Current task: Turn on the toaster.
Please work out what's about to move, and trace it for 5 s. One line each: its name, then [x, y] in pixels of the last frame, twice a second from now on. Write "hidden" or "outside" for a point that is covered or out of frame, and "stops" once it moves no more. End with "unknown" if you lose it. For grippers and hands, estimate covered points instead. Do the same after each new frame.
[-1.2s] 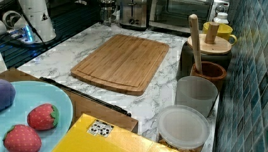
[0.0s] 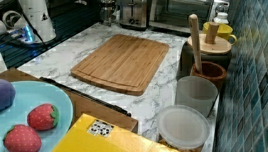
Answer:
toaster lever: [132, 4] [132, 4] [132, 4] [132, 4] [132, 4] [132, 4] [132, 5] [132, 8] [131, 12] [131, 13] [131, 15]

